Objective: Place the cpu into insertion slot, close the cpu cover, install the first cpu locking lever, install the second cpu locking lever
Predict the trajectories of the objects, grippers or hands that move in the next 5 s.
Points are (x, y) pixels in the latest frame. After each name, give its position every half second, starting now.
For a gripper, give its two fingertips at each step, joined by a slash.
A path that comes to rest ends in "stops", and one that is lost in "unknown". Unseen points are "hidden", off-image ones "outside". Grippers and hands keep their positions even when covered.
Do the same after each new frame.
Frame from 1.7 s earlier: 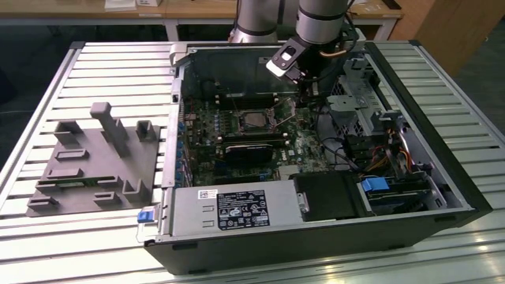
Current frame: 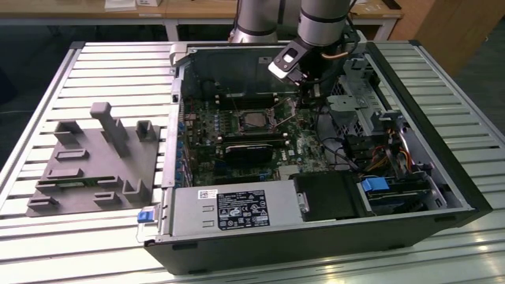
metal CPU socket cover: (283, 112) (283, 112) (283, 111) (282, 111) (282, 111) (279, 110) (275, 109) (271, 109) (267, 110) stops
gripper: (302, 111)/(302, 111) (301, 111)/(301, 111) (297, 111)/(297, 111) (296, 111)/(296, 111) (294, 111)/(294, 111) (289, 112)/(289, 111) (283, 112)/(283, 112) (278, 112)/(278, 112) (274, 112)/(274, 112) stops

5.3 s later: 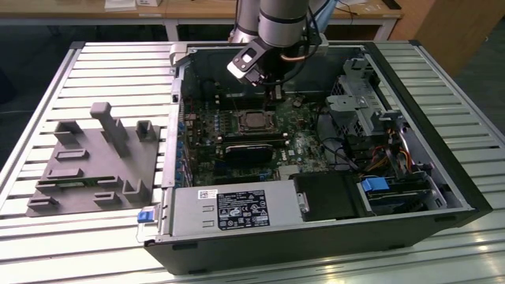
metal CPU socket cover: (264, 111) (261, 113) (259, 115) (258, 116) (257, 118) stops
gripper: (269, 113)/(269, 113) (266, 114)/(266, 114) (261, 115)/(261, 115) (259, 116)/(259, 116) stops

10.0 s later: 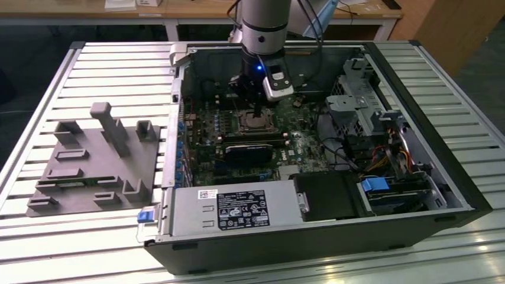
gripper: (258, 117)/(258, 117) (258, 117)/(258, 117) (258, 116)/(258, 116) (259, 114)/(258, 114) (259, 112)/(259, 112) (259, 112)/(259, 112) (259, 112)/(259, 112) (257, 112)/(257, 112) (252, 112)/(252, 112) (245, 113)/(245, 113) (238, 113)/(238, 113)

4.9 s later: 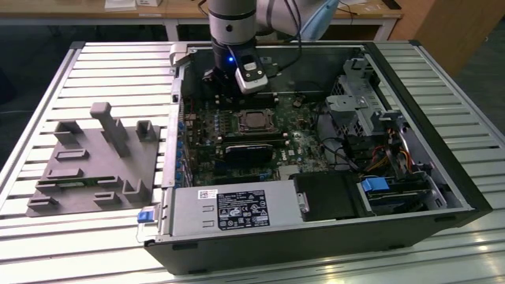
metal CPU locking lever: (234, 103) (234, 103) (234, 103) (234, 103) (234, 103) (234, 103) (234, 103) (235, 103) (238, 102) (244, 103) (248, 104)
gripper: (239, 113)/(239, 113) (233, 113)/(233, 113) (232, 112)/(232, 112) (231, 109)/(231, 109) (229, 107)/(228, 107) (227, 104)/(227, 104) (226, 102)/(226, 102) (227, 100)/(227, 100) (231, 99)/(231, 99) (238, 99)/(238, 99) (245, 98)/(245, 98)

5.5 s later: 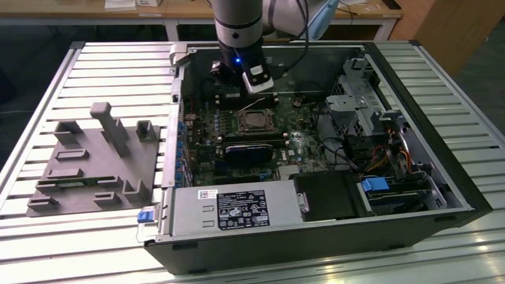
gripper: (245, 98)/(245, 98) (248, 98)/(248, 98) (251, 98)/(251, 98) (254, 98)/(254, 98) (255, 100)/(255, 100) (255, 102)/(255, 102) stops

